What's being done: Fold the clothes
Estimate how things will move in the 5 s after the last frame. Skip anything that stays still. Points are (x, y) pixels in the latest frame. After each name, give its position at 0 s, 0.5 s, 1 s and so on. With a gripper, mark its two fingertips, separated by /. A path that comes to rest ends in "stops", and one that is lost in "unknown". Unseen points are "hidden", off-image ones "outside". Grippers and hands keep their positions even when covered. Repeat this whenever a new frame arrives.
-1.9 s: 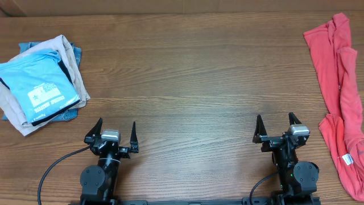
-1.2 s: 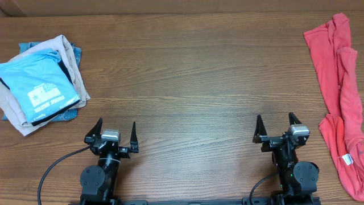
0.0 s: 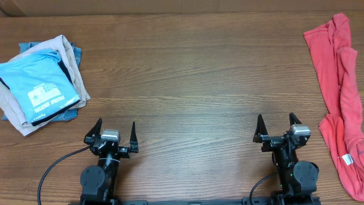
red t-shirt: (343, 104) (343, 104) (343, 104) (343, 104) (343, 104) (343, 103) (332, 101) (294, 85) (260, 75) stops
robot's left gripper: (102, 119)/(133, 122) (98, 120)/(129, 122) (103, 100)/(134, 102) (106, 103)/(136, 104) (106, 103)/(136, 104) (106, 103)/(136, 104) (106, 103)/(136, 104) (106, 99)/(136, 101) (106, 99)/(136, 100) (138, 88)/(164, 91) (181, 105)/(199, 103)
robot's right gripper: (260, 116)/(290, 115) (267, 103)/(299, 105) (257, 92)/(286, 94) (309, 102)/(337, 117) (317, 126)/(335, 139) (317, 129)/(329, 138) (303, 122)/(303, 122) (224, 69)/(224, 69) (203, 53)/(216, 52) (256, 73)/(279, 82) (280, 82)/(303, 97)

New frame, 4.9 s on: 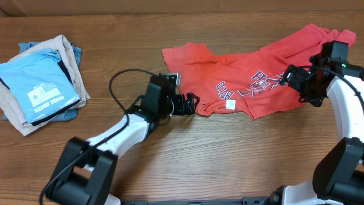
red t-shirt: (258, 75) (258, 75) (258, 75) (204, 70) (191, 68) (191, 68) (191, 69) (191, 69) (189, 70) (186, 75) (183, 79)
robot's left gripper: (179, 99)/(198, 99) (188, 108)/(199, 104) (195, 104)/(195, 104) (114, 54)/(121, 47) (156, 83)/(175, 76) (206, 108)/(221, 106) (206, 104)/(217, 98) (203, 98)/(203, 98) (169, 109)/(169, 108) (112, 117)/(112, 117) (111, 118)/(111, 117)
robot's right gripper: (279, 82)/(303, 96) (280, 83)/(303, 97) (280, 83)/(303, 97) (280, 84)/(303, 98) (280, 84)/(303, 98) (280, 84)/(303, 99) (280, 85)/(303, 99) (280, 85)/(303, 99) (280, 84)/(303, 99) (280, 85)/(303, 99) (277, 92)/(297, 104)

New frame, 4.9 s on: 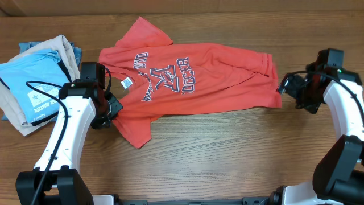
red t-shirt: (183, 79) (183, 79) (183, 78) (182, 75) (186, 67) (191, 50) (188, 38) (185, 26) (187, 16) (188, 51) (191, 80)
robot's left gripper: (111, 118)/(111, 117) (111, 117)/(111, 117) (111, 117)/(111, 117) (111, 117)/(111, 117) (95, 73)/(95, 73) (15, 36)/(15, 36) (18, 23)/(18, 23) outside (71, 24)/(71, 24) (106, 94)/(106, 94) (115, 138)/(115, 138)
robot's right gripper: (278, 90)/(299, 103) (274, 98)/(290, 107) (271, 102)/(281, 108) (275, 109)/(275, 109) (310, 57)/(310, 57) outside outside outside (338, 15)/(338, 16) (300, 87)/(300, 87) (296, 113)/(296, 113)

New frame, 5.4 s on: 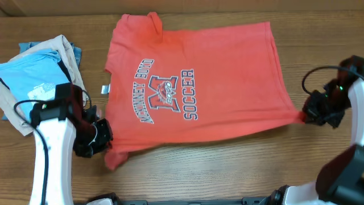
red t-shirt: (191, 87) (187, 83) (189, 80) (189, 77) stops
robot's left gripper: (110, 147)/(110, 147) (99, 128)/(99, 128) (103, 108)/(103, 108) (104, 92)/(104, 92) (112, 92)/(112, 92) (109, 87)/(110, 87) (108, 88)/(110, 86) (104, 98)/(120, 86) (102, 125)/(120, 112) (99, 122)/(118, 110) (107, 94)/(119, 87)
robot's right gripper: (305, 122)/(305, 122) (306, 108)/(307, 108) (297, 87)/(297, 87) (293, 83)/(293, 83) (292, 79)/(292, 79) (292, 78)/(293, 78) (280, 72)/(294, 78) (281, 86)/(298, 94) (278, 96)/(295, 103) stops

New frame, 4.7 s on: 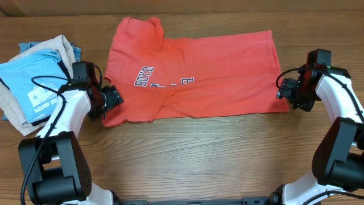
robot's left gripper: (103, 111)/(119, 100) (107, 95)/(120, 88) (113, 97)/(119, 94) (117, 91)/(118, 91) (115, 81)/(115, 81) (111, 79)/(111, 79) (108, 103)/(122, 91) (104, 121)/(120, 110) (101, 119)/(117, 108) stops
robot's right gripper: (278, 96)/(295, 104) (278, 96)/(295, 104) (278, 97)/(294, 105) (278, 97)/(295, 105) (278, 96)/(295, 104) (278, 96)/(295, 104) (278, 96)/(295, 104) (277, 100)/(294, 108) (273, 108)/(284, 114) (274, 109)/(285, 115) (279, 104)/(288, 109)

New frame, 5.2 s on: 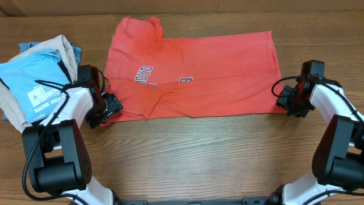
red t-shirt: (188, 76) (188, 81) (194, 97) (195, 99) (195, 99) (195, 99) (191, 102) (187, 104) stops
robot's left gripper: (101, 122)/(117, 110) (103, 126)/(114, 119) (94, 148)/(104, 142) (95, 142)/(106, 136) (88, 116)/(110, 104) (115, 114)/(131, 106) (120, 131)/(135, 124) (114, 136)/(131, 129) (97, 63)/(126, 57) (105, 46)/(129, 45) (113, 53)/(131, 52)
robot's right gripper: (279, 104)/(288, 109) (283, 118)/(283, 118) (295, 143)/(295, 143) (296, 142)/(296, 142) (302, 116)/(316, 130) (298, 111)/(312, 126) (297, 111)/(311, 126) (297, 110)/(312, 124) (283, 88)/(306, 101) (278, 88)/(300, 100) (277, 89)/(299, 101)

